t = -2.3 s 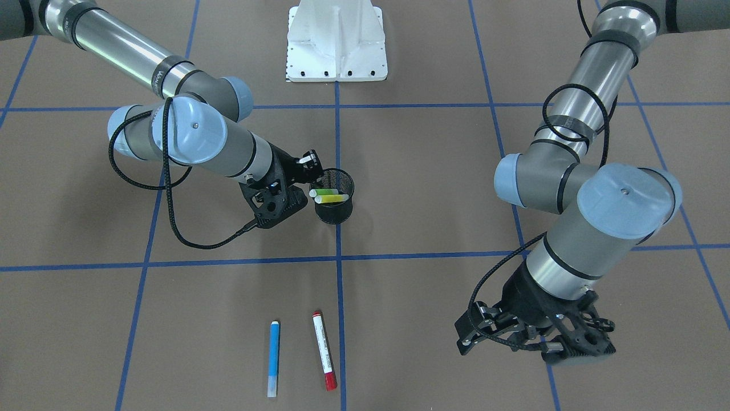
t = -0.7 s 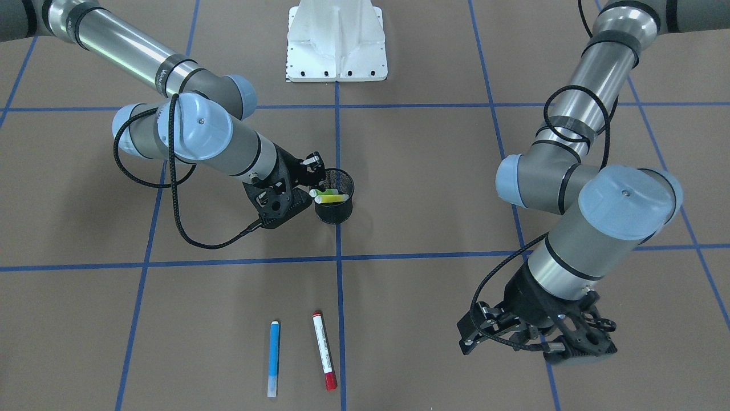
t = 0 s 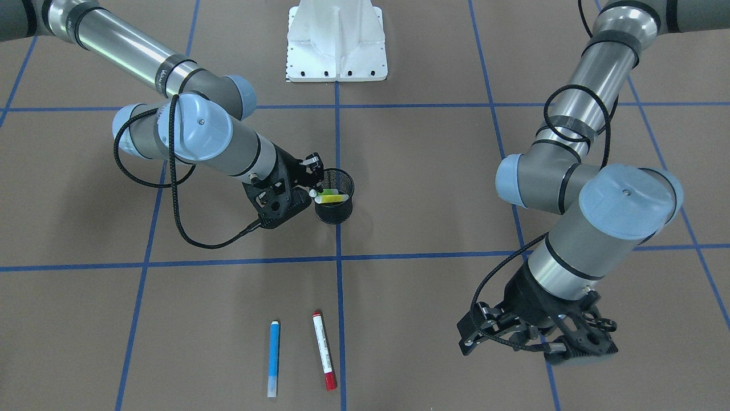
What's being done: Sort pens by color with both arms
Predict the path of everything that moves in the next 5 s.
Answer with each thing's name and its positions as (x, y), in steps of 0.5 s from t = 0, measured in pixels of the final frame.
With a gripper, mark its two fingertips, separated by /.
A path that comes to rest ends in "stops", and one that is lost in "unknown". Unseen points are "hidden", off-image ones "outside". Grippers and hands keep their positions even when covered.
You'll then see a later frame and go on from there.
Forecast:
green highlighter pen: (326, 192) (326, 192) (326, 185) (319, 192) (313, 208) (321, 254) (335, 310) (345, 352) (346, 348) stops
robot's left gripper: (509, 346)/(463, 349) (510, 346)/(463, 349) (509, 346)/(463, 349) (509, 346)/(462, 349) (513, 342)/(466, 344) (519, 332)/(474, 333) (531, 326)/(487, 328) (548, 329)/(505, 332) (561, 331)/(519, 335) (564, 330)/(522, 335) (549, 327)/(505, 333)
robot's right gripper: (320, 189)/(308, 197) (319, 190)/(312, 194) (320, 181)/(313, 186) (307, 171)/(299, 177) (297, 216)/(287, 220) (299, 268)/(288, 270) (331, 313)/(320, 313) (351, 328)/(342, 328) (352, 325)/(342, 325) (376, 321)/(339, 325) (375, 339)/(317, 353)

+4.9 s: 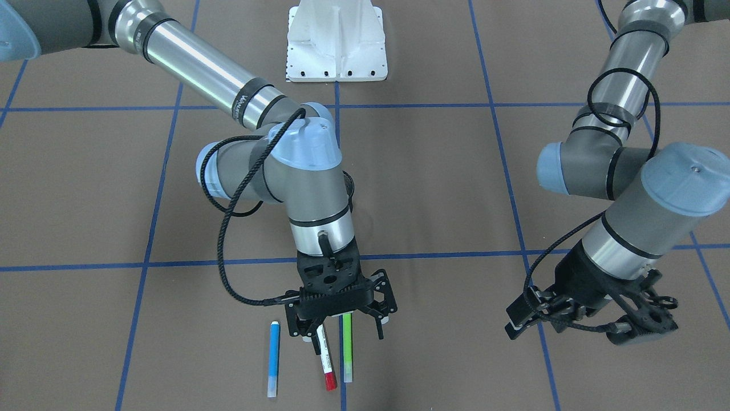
robot's left gripper: (555, 330)/(512, 335) (473, 294)/(425, 299) (367, 232)/(315, 232) (334, 214)/(286, 211) (333, 197)/(289, 196) (330, 194)/(294, 194) (328, 195)/(301, 194) (327, 198)/(309, 198) (329, 200)/(313, 200) (327, 198)/(313, 197) (321, 196)/(313, 196)
robot's right gripper: (379, 336)/(323, 349) (314, 340)/(249, 350) (209, 323)/(151, 322) (165, 290)/(113, 281) (151, 283)/(100, 275) (149, 280)/(98, 274) (151, 279)/(100, 273) (150, 279)/(99, 273) stops

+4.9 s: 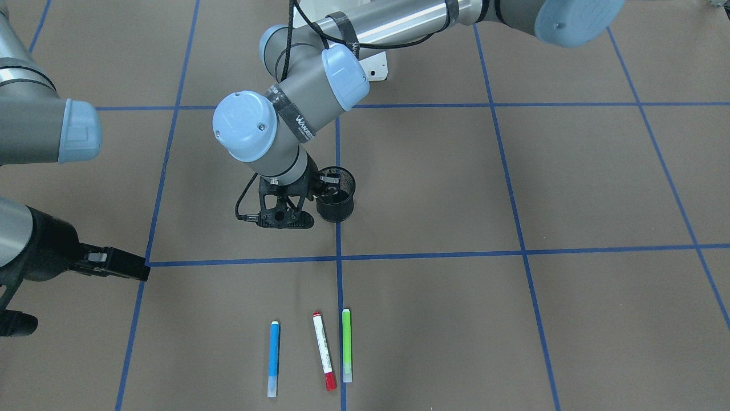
yellow highlighter pen: hidden (325, 186) hidden hidden hidden (408, 376) (405, 388) (389, 380) (378, 372) (377, 363) (376, 353)
robot's left gripper: (323, 196)/(314, 196) (319, 189)/(310, 189) (338, 170)/(328, 171) (382, 194)/(370, 194) (410, 293)/(397, 293) (418, 372)/(406, 373) (411, 366)/(401, 369) (393, 353)/(383, 355) (389, 352)/(380, 353) (403, 333)/(365, 334) (446, 335)/(396, 332)
robot's right gripper: (147, 275)/(95, 271) (150, 273)/(98, 269) (153, 272)/(101, 269) (155, 268)/(102, 266) (152, 268)/(99, 266) (153, 270)/(100, 267) (154, 270)/(101, 268) (154, 271)/(101, 269) (155, 271)/(102, 269) (155, 269)/(101, 267) (132, 272)/(76, 270)

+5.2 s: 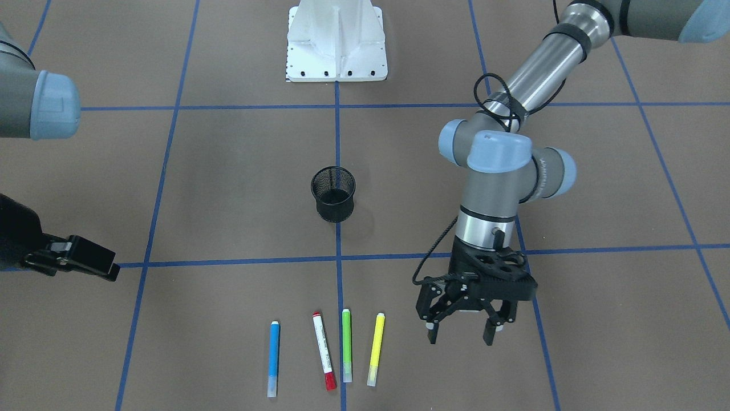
robot's left gripper: (482, 343)/(430, 341) (624, 332)/(563, 323) outside/(671, 263) outside/(729, 217) outside outside outside stops
robot's right gripper: (114, 275)/(57, 271) (35, 281)/outside outside outside outside outside outside outside stops

